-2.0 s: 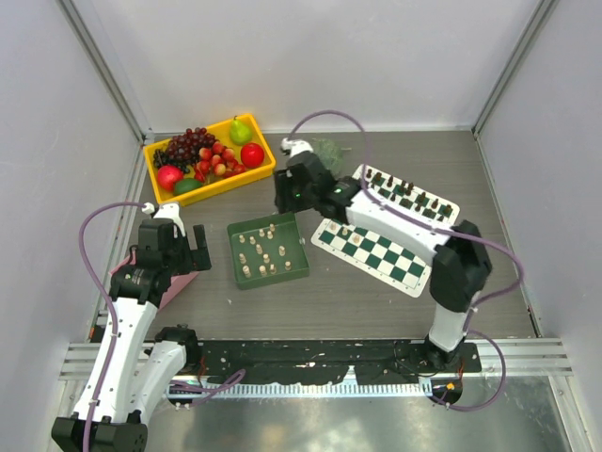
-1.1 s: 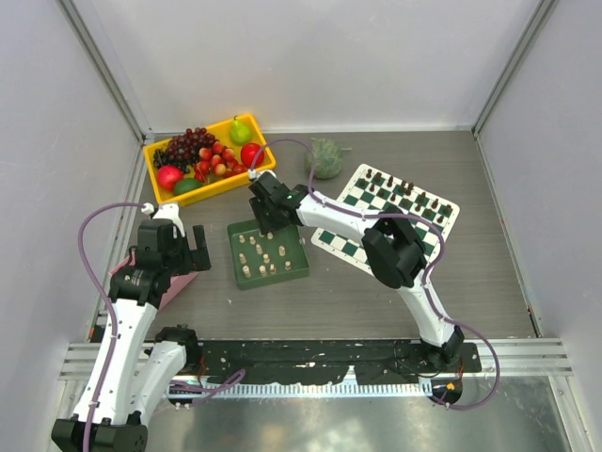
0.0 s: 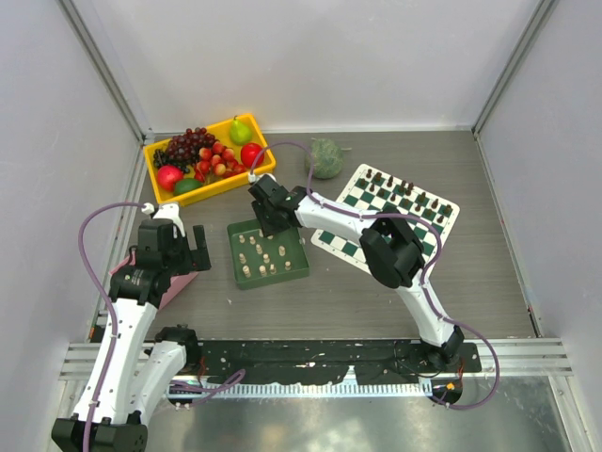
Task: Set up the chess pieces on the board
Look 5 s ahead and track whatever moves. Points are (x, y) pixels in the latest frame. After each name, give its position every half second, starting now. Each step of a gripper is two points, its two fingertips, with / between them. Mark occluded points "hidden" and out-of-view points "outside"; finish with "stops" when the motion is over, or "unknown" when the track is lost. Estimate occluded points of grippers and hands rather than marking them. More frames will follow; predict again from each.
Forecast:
cream chess pawn: (270, 234) (270, 234) (270, 234) hidden hidden hidden hidden (368, 244) (368, 244) (368, 244) hidden
robot's right gripper: (265, 234)/(273, 231) (267, 235)/(272, 233) (268, 235)/(272, 233) (281, 221)/(284, 220) (361, 231)/(365, 231) (367, 239)/(370, 240) (367, 242)/(371, 242) (364, 241)/(377, 242) (307, 204)/(323, 202) (268, 229)/(281, 224) (265, 225)/(276, 221)

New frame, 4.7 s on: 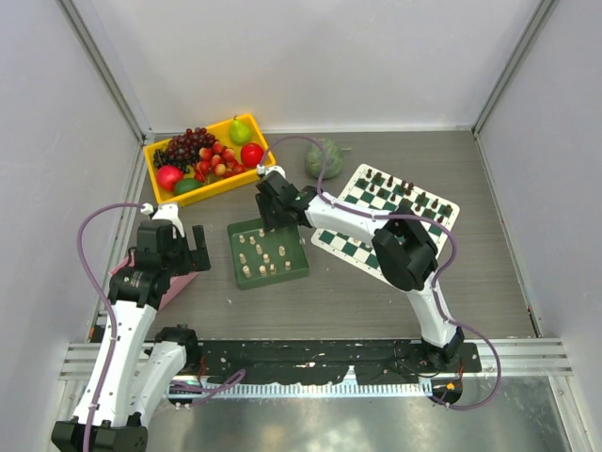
cream chess pawn: hidden (272, 227) (272, 227) hidden hidden hidden hidden hidden hidden (379, 250) hidden
robot's right gripper: (266, 226)/(278, 222) (267, 226)/(276, 223) (270, 226)/(276, 224) (272, 227)/(276, 225) (288, 211)/(292, 210) (371, 228)/(374, 228) (377, 245)/(381, 246) (377, 246)/(381, 247) (380, 249)/(384, 250) (377, 244)/(391, 247) (332, 207)/(350, 208)

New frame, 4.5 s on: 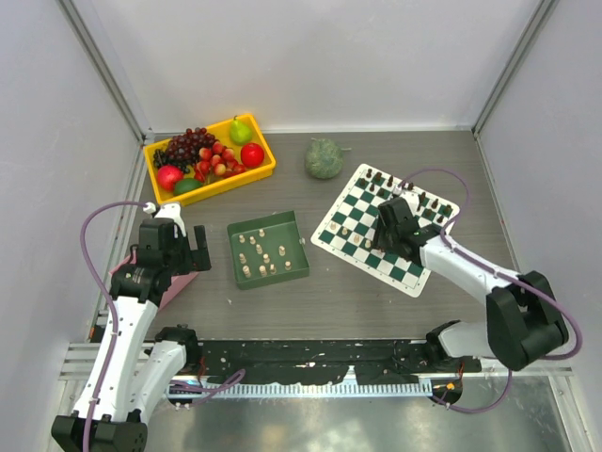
robot's right gripper: (377, 242)/(391, 245) (327, 208)/(345, 208) (261, 233)/(278, 228) (258, 234)/(273, 229) (256, 233)/(268, 229) (258, 231)/(267, 228) (261, 230)/(267, 227) (265, 230)/(267, 229) (295, 221)/(298, 220) (383, 244)/(386, 244) (391, 256)/(394, 257)

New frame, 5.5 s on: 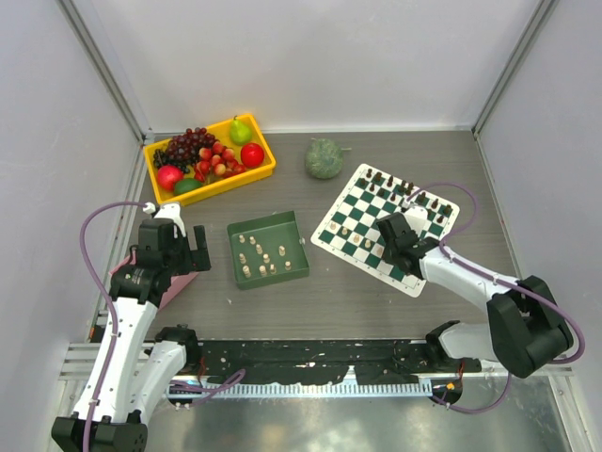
robot's right gripper: (391, 254)/(394, 255) (391, 252)/(394, 253) (387, 243)/(400, 247) (312, 206)/(331, 206) (248, 238)/(263, 232) (247, 239)/(258, 234) (247, 239)/(256, 235) stops

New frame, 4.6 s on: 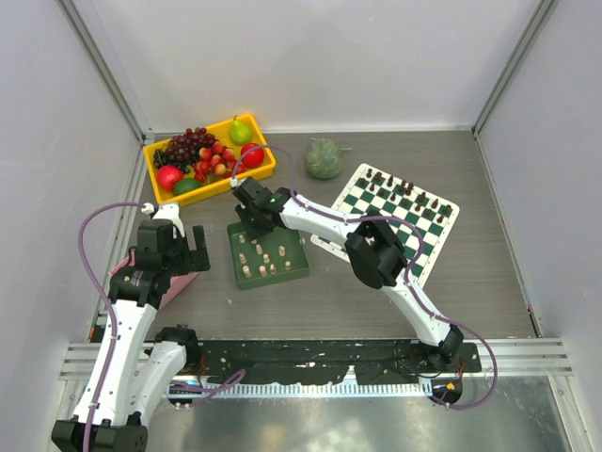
cream chess pawn: (253, 239) hidden hidden hidden hidden hidden hidden (402, 263) (402, 263) hidden hidden
robot's right gripper: (249, 239)/(255, 236) (250, 237)/(253, 236) (255, 222)/(258, 220) (367, 226)/(371, 226) (401, 250)/(404, 252) (401, 260)/(405, 261) (403, 259)/(406, 260) (400, 256)/(411, 261) (372, 212)/(391, 217) (261, 218)/(279, 214) (237, 233)/(249, 228)

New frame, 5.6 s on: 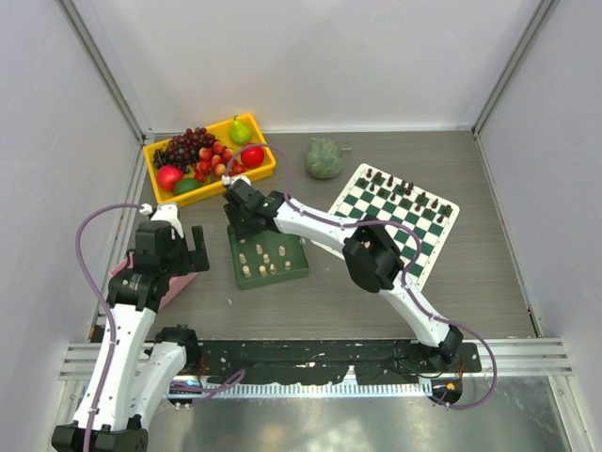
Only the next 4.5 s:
robot's right gripper: (236, 237)/(246, 233) (236, 238)/(245, 234) (238, 238)/(244, 235) (238, 238)/(243, 236) (243, 237)/(246, 236) (305, 207)/(309, 206) (392, 231)/(396, 232) (418, 253)/(422, 255) (417, 268)/(420, 270) (415, 264)/(419, 266)

